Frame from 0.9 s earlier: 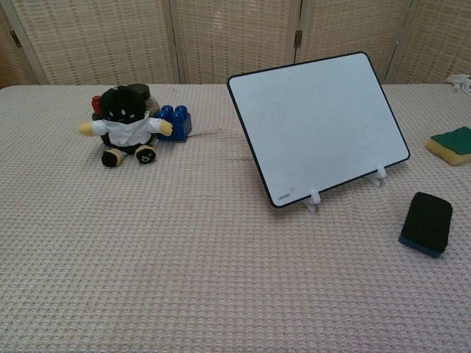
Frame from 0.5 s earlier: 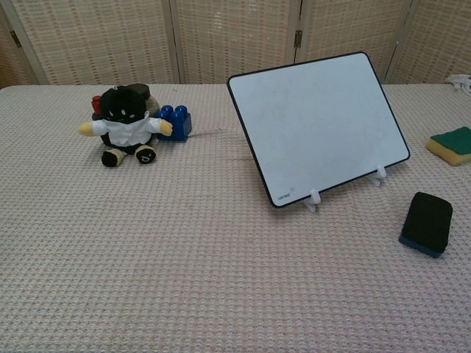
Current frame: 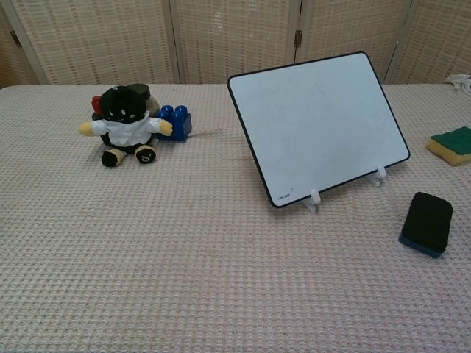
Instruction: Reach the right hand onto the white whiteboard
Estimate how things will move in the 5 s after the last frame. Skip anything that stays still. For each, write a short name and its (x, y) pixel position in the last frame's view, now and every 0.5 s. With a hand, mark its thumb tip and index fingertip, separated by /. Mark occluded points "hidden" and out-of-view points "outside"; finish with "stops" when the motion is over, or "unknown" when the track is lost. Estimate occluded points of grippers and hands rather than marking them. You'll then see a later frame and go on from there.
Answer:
black and blue eraser: (426, 224) (426, 224) (426, 224) (428, 225) (435, 224) (420, 169) (379, 127) (356, 121) stops
five-fingered robot hand: outside outside (468, 231)/(407, 193) (460, 235)/(403, 201) (455, 235)/(412, 209) (437, 184)/(404, 152) (388, 144)/(369, 109) (363, 139)/(345, 99) (358, 139)/(336, 77) outside outside

